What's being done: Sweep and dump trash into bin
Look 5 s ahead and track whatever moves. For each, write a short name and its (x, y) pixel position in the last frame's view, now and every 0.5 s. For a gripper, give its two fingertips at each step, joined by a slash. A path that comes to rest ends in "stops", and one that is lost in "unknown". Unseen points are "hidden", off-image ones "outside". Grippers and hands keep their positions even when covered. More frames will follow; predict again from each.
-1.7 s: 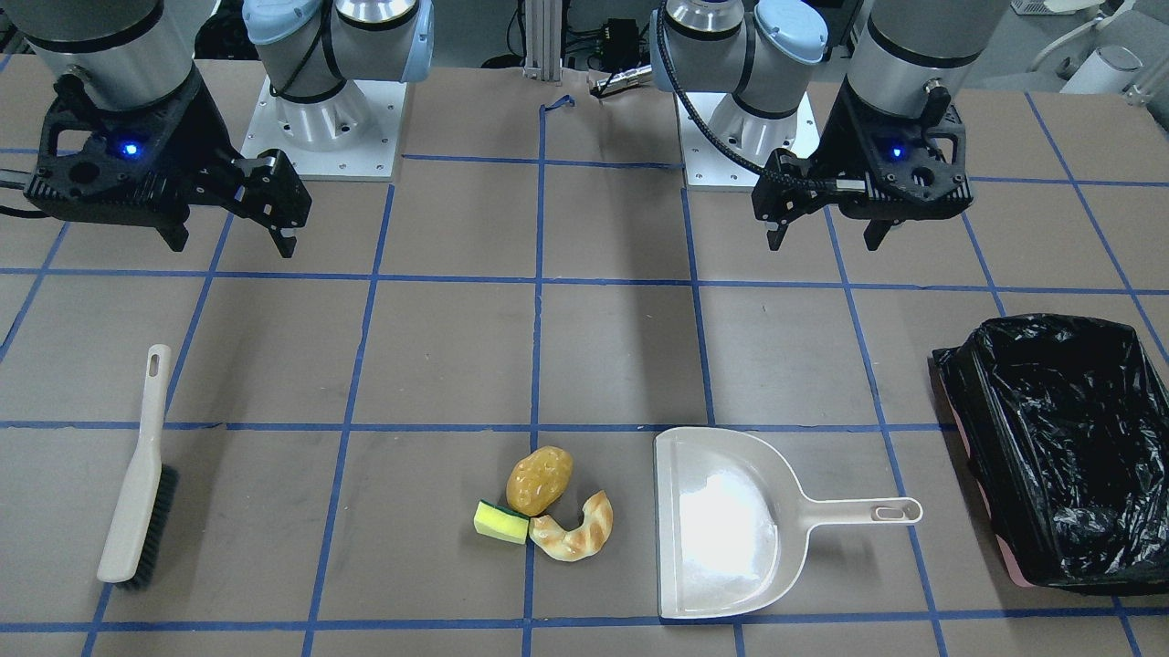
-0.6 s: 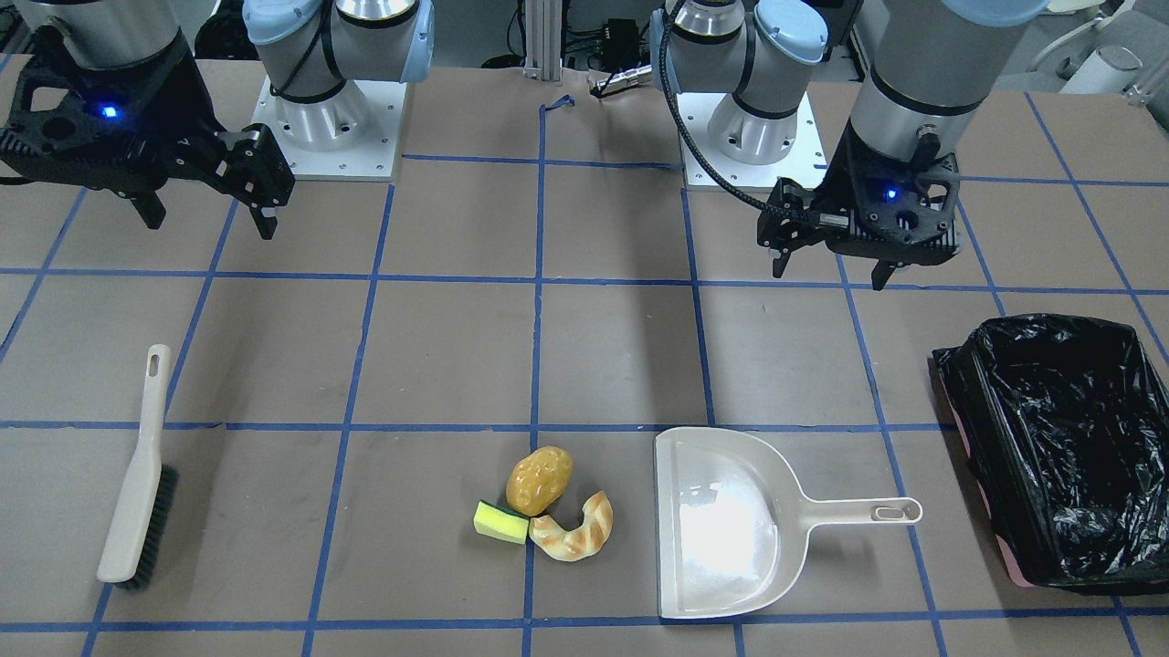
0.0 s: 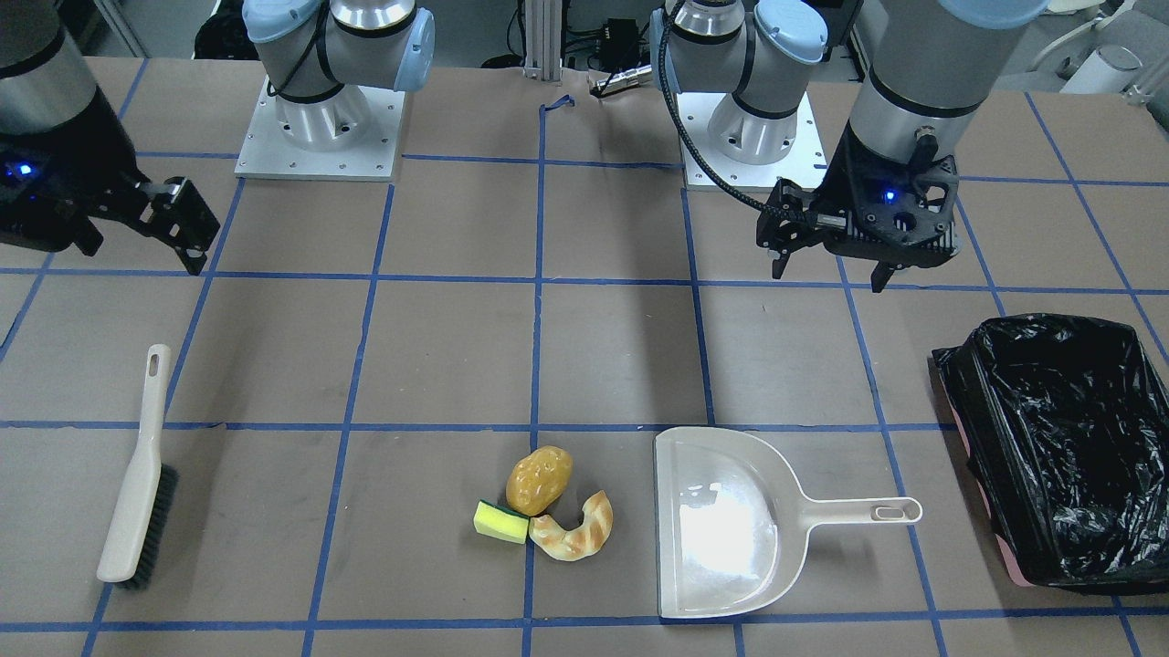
white hand brush: (139, 480) (139, 480) (139, 480) (139, 480) (139, 480) (139, 480) (139, 480) (139, 480) (151, 483) (166, 487) (180, 492)
robot's left gripper: (870, 293)/(780, 278) (909, 340)/(826, 301) (911, 434)/(848, 372) (900, 499)/(861, 426) (890, 516)/(868, 443) (901, 531)/(879, 459) (891, 536)/(871, 469) (879, 523)/(869, 487) (871, 521)/(865, 496) (864, 522)/(858, 496) (860, 521)/(854, 495)
robot's right gripper: (184, 285)/(91, 268) (157, 315)/(69, 306) (153, 357)/(71, 352) (172, 383)/(95, 383) (184, 395)/(115, 395) (195, 390)/(130, 391) (196, 387)/(136, 389) (187, 389)/(142, 391) (181, 391)/(153, 392) (173, 395)/(153, 395) (207, 400)/(188, 399)

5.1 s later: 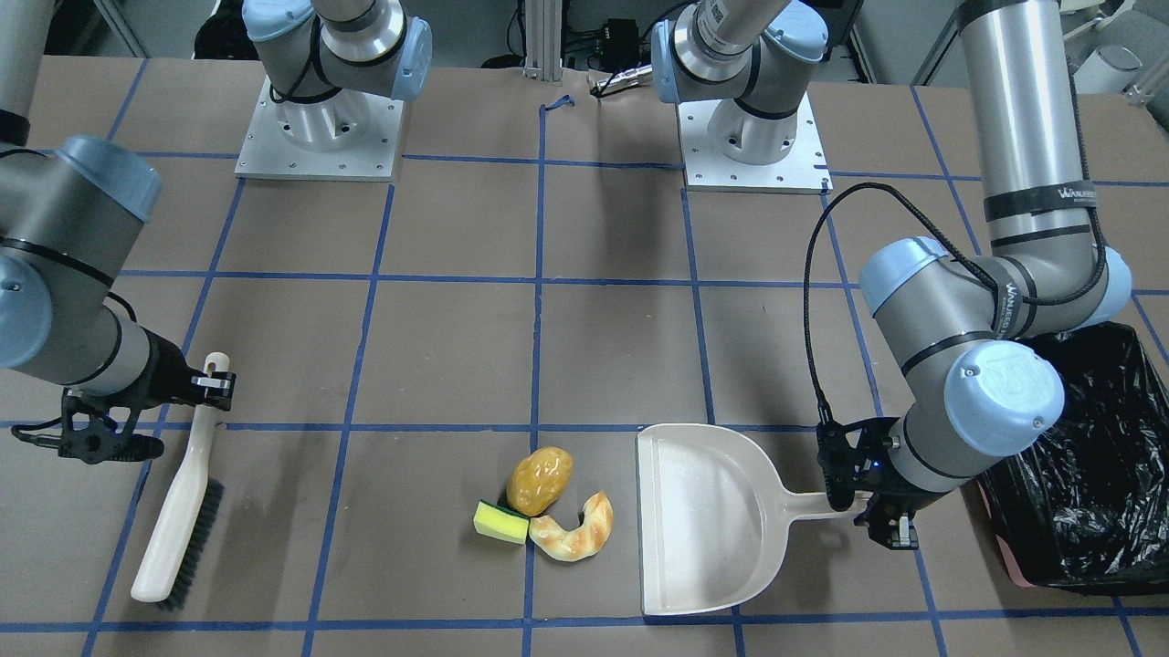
white hand brush: (184, 493) (290, 483) (377, 472) (426, 457) (474, 452) (518, 458) (562, 465) (603, 469) (632, 471) (656, 463) (682, 455)
brown potato: (539, 480) (539, 480) (539, 480) (539, 480) (550, 481) (578, 485) (607, 488) (643, 492) (674, 496) (692, 497) (711, 498)
yellow and green sponge: (500, 524) (500, 524) (500, 524) (500, 524) (515, 526) (553, 533) (590, 540) (628, 546) (658, 551) (673, 546) (689, 541)
curved croissant: (574, 531) (574, 531) (574, 531) (574, 531) (588, 533) (624, 537) (660, 542) (697, 549) (725, 555) stops
robot's right gripper: (229, 402)/(210, 401) (337, 400)/(317, 399) (425, 380)/(406, 379) (470, 367)/(452, 365) (499, 359)/(481, 356) (541, 369)/(523, 366) (589, 377)/(571, 374) (634, 384)/(616, 381) (673, 382)/(655, 379) (705, 372)/(687, 369) (722, 361)/(703, 358)

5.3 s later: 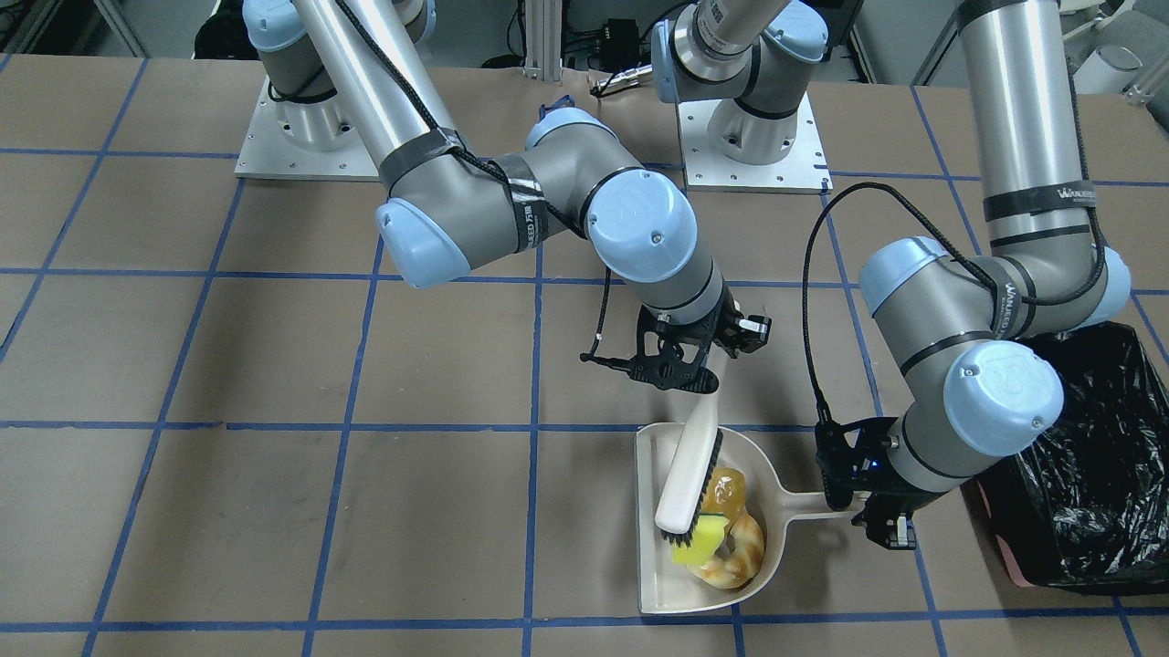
white hand brush: (696, 451) (677, 441) (607, 441) (435, 461) (260, 465) (163, 468) (141, 483) (127, 492) stops
white dustpan: (729, 518) (729, 518) (731, 520) (739, 524) (815, 510) (926, 468) (1040, 402) (1124, 356) (1146, 351) (1159, 354) (1155, 369)
brown potato: (722, 498) (717, 502) (717, 505) (727, 507) (802, 489) (914, 444) (1035, 382) (1123, 341) (1151, 339) (1130, 349) (1035, 377)
yellow and green sponge: (698, 538) (679, 530) (669, 526) (677, 533) (754, 521) (867, 481) (987, 415) (1076, 368) (1105, 360) (1103, 369) (1057, 403)
curved croissant: (732, 555) (729, 556) (731, 559) (743, 565) (821, 553) (936, 513) (1053, 448) (1137, 403) (1155, 396) (1156, 400) (1133, 418)
robot's left gripper: (857, 521)/(852, 495) (857, 521)/(852, 495) (858, 522)/(852, 496) (873, 523)/(866, 497) (947, 508)/(936, 481) (1083, 460)/(1069, 432) outside outside outside outside outside
robot's right gripper: (734, 347)/(714, 344) (755, 320)/(735, 316) (673, 345)/(653, 340) (494, 357)/(473, 353) (297, 367)/(276, 363) (211, 375)/(190, 372) (173, 387)/(152, 386) (170, 403)/(150, 403) stops

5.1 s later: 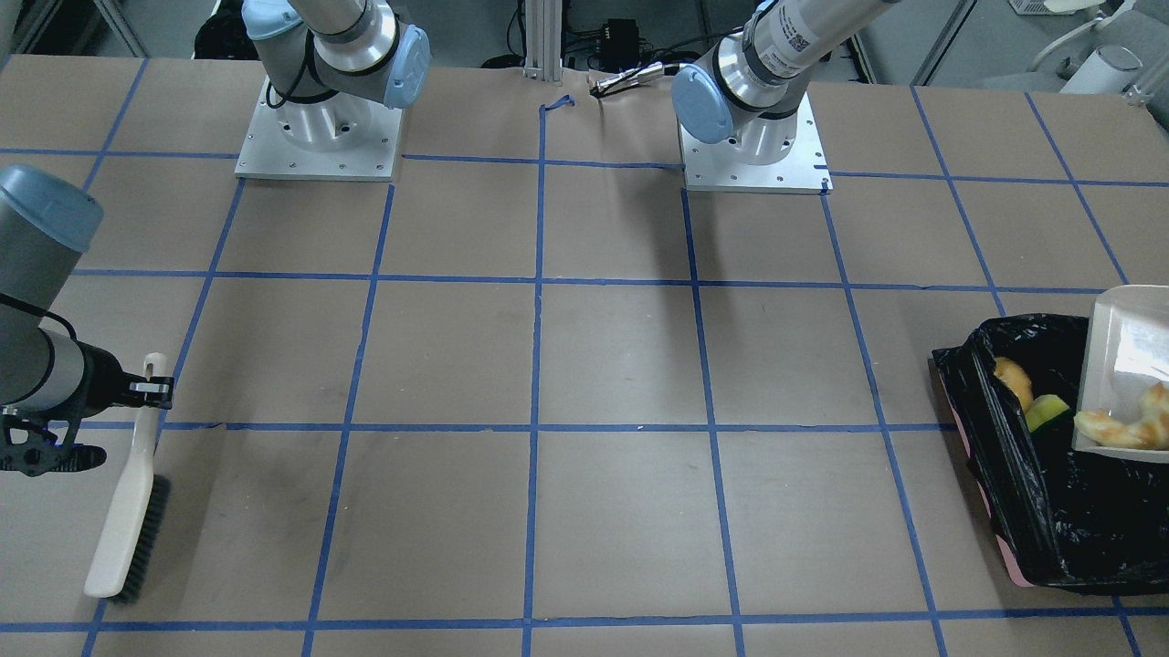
white dustpan: (1154, 372) (1156, 377) (1157, 377) (1158, 376) (1044, 414) (923, 454) (834, 490) (785, 519) (766, 523) (756, 520) (756, 519)
curved croissant: (1127, 423) (1088, 418) hidden hidden hidden hidden hidden hidden hidden hidden hidden
robot's left gripper: outside outside outside outside outside (1115, 494)/(1112, 465) (972, 517)/(966, 488) (921, 526)/(914, 498) (895, 524)/(889, 497) (892, 524)/(883, 488) (913, 511)/(899, 461)
robot's right gripper: (170, 401)/(149, 401) (174, 399)/(123, 397) (160, 390)/(82, 387) (132, 369)/(44, 363) (201, 310)/(103, 305) (279, 255)/(185, 256) (308, 247)/(217, 249) (331, 250)/(242, 252) stops

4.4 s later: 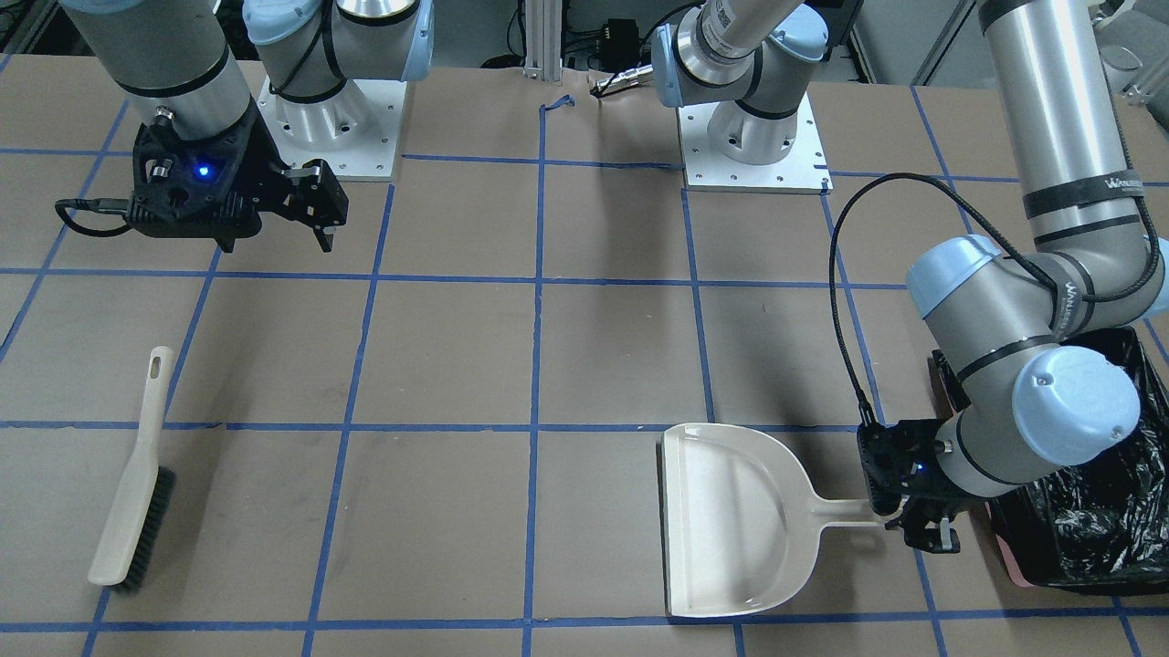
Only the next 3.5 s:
robot's left gripper: (890, 522)/(883, 490) (913, 518)/(898, 467) (932, 449)/(913, 398) (949, 385)/(916, 336) (893, 370)/(847, 325) (860, 347)/(788, 310) (873, 312)/(781, 296) (875, 290)/(784, 286)

